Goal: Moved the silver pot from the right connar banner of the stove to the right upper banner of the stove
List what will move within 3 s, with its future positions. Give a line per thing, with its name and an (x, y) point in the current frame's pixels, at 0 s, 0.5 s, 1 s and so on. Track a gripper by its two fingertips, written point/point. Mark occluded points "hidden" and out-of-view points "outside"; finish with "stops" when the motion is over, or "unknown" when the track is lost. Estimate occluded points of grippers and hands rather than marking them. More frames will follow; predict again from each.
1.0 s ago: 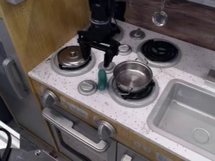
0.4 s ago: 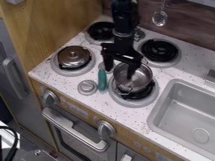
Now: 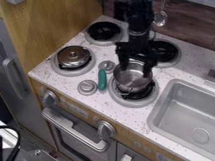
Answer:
silver pot: (133, 76) (132, 76) (132, 76) (132, 76) (146, 59) (157, 53) (164, 50)
robot gripper: (123, 70)/(145, 77) (128, 77)/(146, 84) (133, 83)/(147, 91) (140, 86)/(146, 92) (154, 70)/(157, 77) (164, 63)/(167, 70) (171, 59)/(174, 65)

